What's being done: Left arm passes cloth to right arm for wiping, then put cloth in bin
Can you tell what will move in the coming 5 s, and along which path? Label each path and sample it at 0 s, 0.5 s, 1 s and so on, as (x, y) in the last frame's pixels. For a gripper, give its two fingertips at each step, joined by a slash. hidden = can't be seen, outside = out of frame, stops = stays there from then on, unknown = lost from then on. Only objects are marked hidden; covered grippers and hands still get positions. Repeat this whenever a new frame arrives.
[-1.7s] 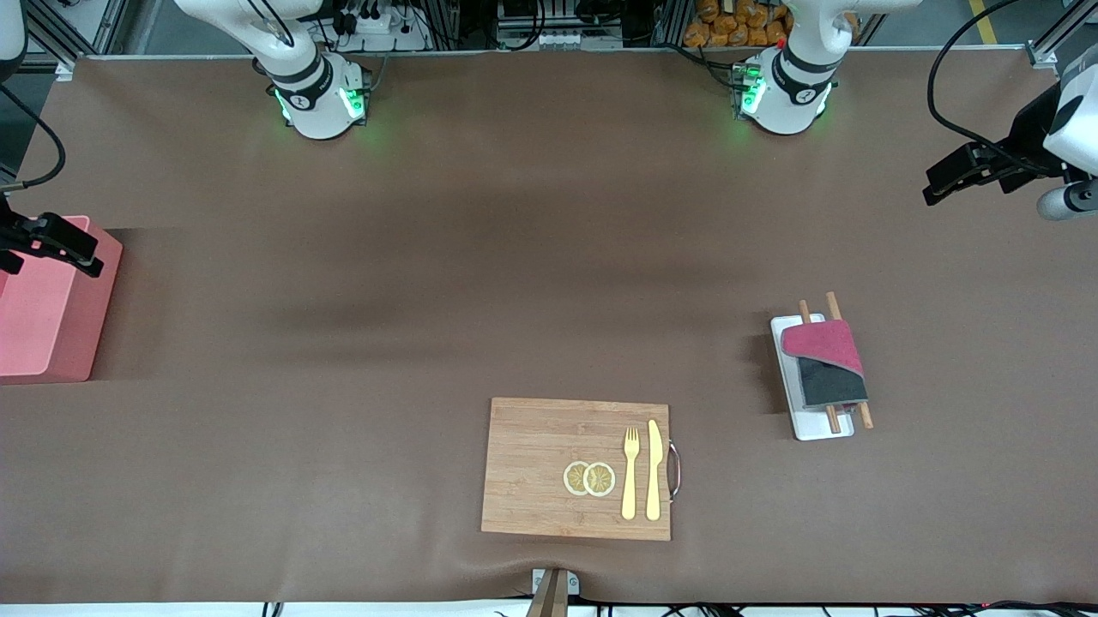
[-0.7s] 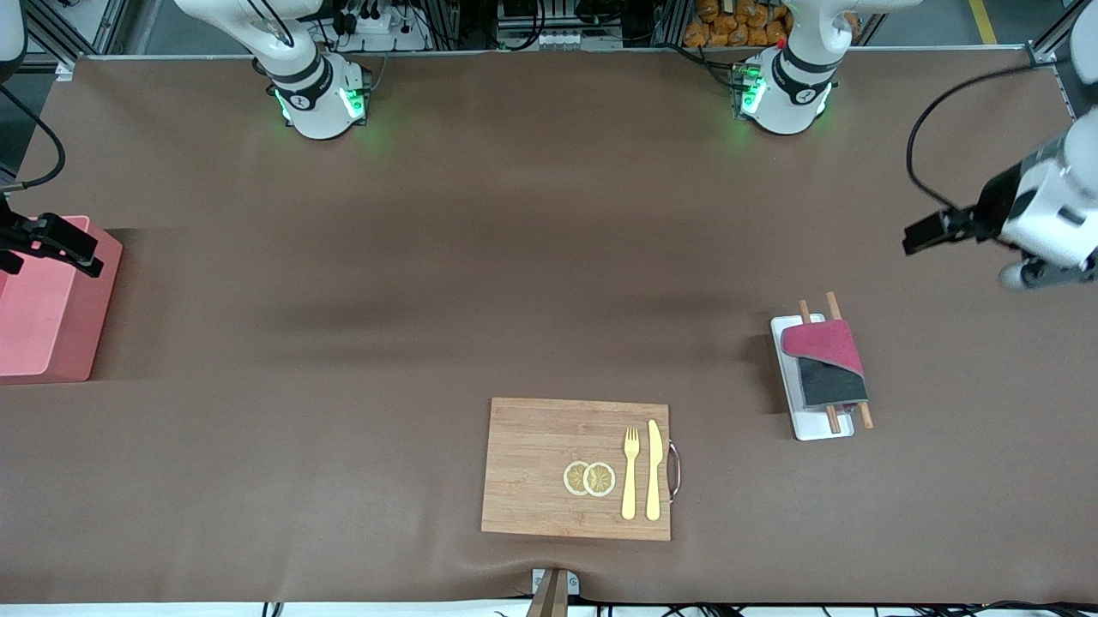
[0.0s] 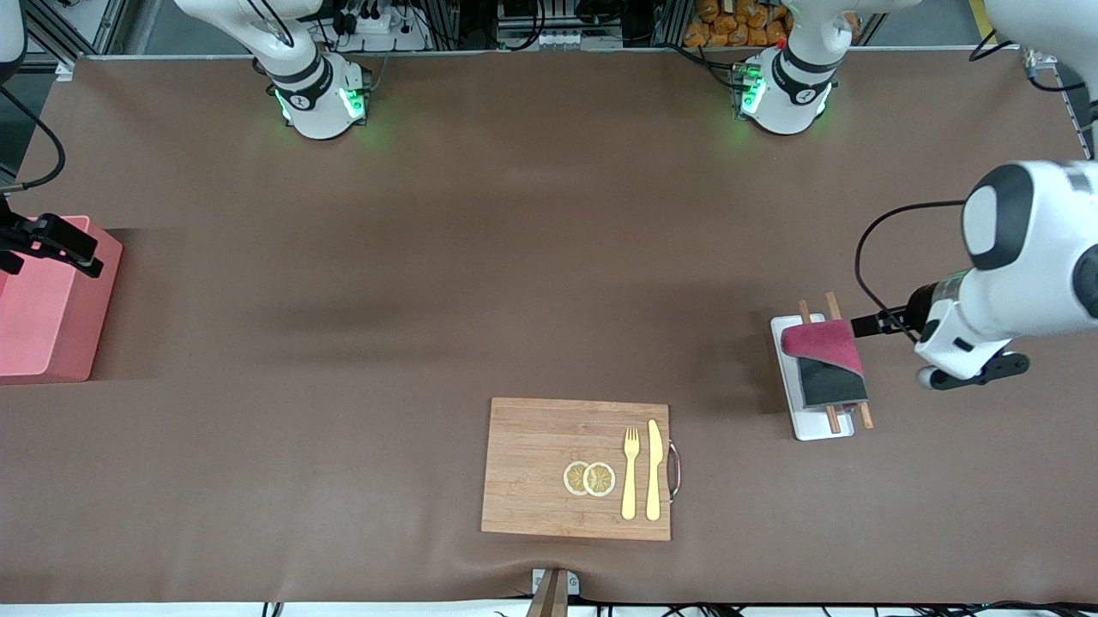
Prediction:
pink and grey cloth: (825, 360) (825, 360) (825, 360) (824, 358) (819, 350) (813, 342) (714, 319) (561, 288) (508, 288) (466, 292) (451, 294)
robot's left gripper: (858, 328)/(912, 316) (836, 340)/(882, 330) (837, 345)/(871, 337) (842, 344)/(859, 340) (847, 343)/(849, 342) (842, 338)/(845, 338) (722, 296)/(725, 295) (550, 264)/(552, 263) (470, 282)/(471, 280) (453, 277)/(453, 275) (428, 278)/(429, 277)
robot's right gripper: (22, 268)/(96, 271) (22, 268)/(96, 271) (16, 265)/(90, 269) (18, 266)/(92, 269) (25, 265)/(98, 268) (27, 265)/(99, 268) (47, 266)/(114, 268) (139, 231)/(176, 255) (245, 209)/(267, 255) (351, 254)/(371, 301) (416, 257)/(434, 304)

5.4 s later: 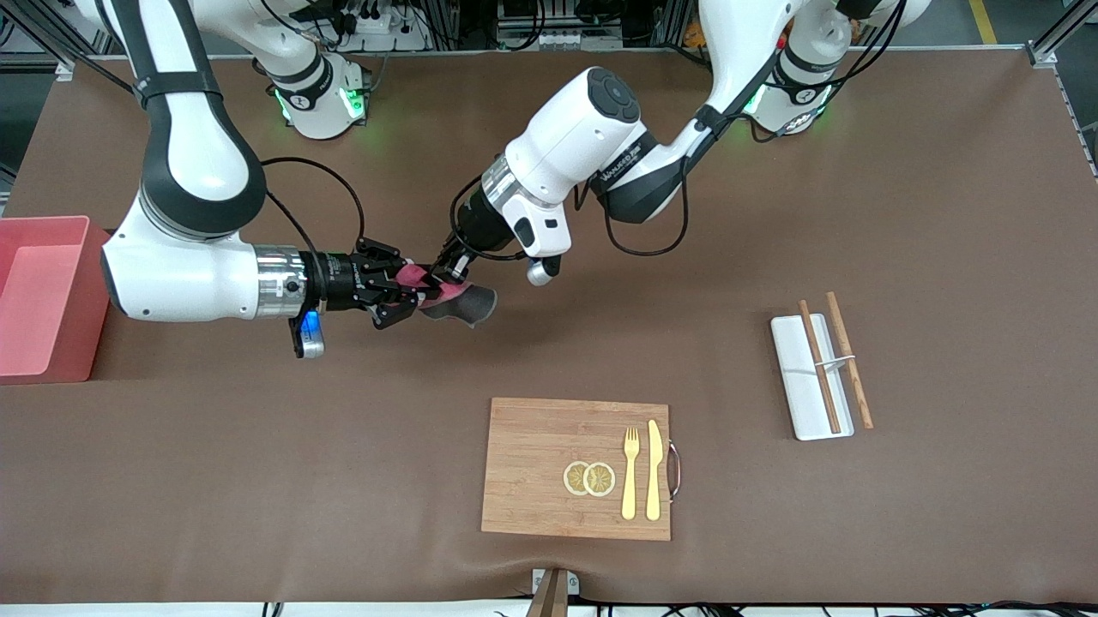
pink and grey cloth: (446, 295) (436, 302) (421, 307) (416, 320) (343, 341) (205, 350) (184, 347) (279, 346) (373, 345) (324, 349) (224, 356)
robot's left gripper: (428, 281)/(428, 280) (426, 286)/(431, 271) (517, 282)/(541, 236) (699, 279)/(739, 237) (850, 265)/(902, 236) (906, 247)/(963, 228) (920, 217)/(987, 206) stops
robot's right gripper: (433, 269)/(441, 292) (434, 284)/(435, 290) (412, 295)/(413, 298) (434, 298)/(436, 301) (348, 329)/(350, 331) (190, 330)/(192, 331) (116, 322)/(119, 322) (242, 341)/(245, 342) (379, 329)/(381, 330) (411, 324)/(413, 326) (261, 341)/(264, 342)

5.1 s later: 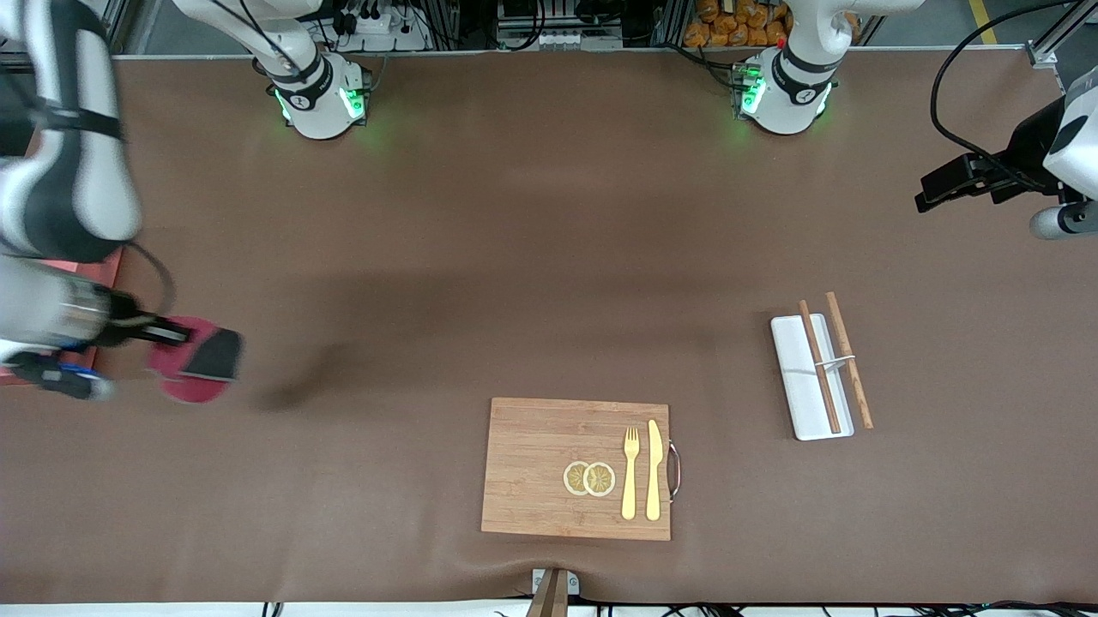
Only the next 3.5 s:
pink and grey cloth: (196, 358) (127, 340) (59, 323) (22, 313) (35, 316) stops
robot's right gripper: (190, 334)/(193, 335) outside outside (2, 291)/(8, 290) outside outside (49, 312)/(108, 305) (127, 257)/(187, 258)

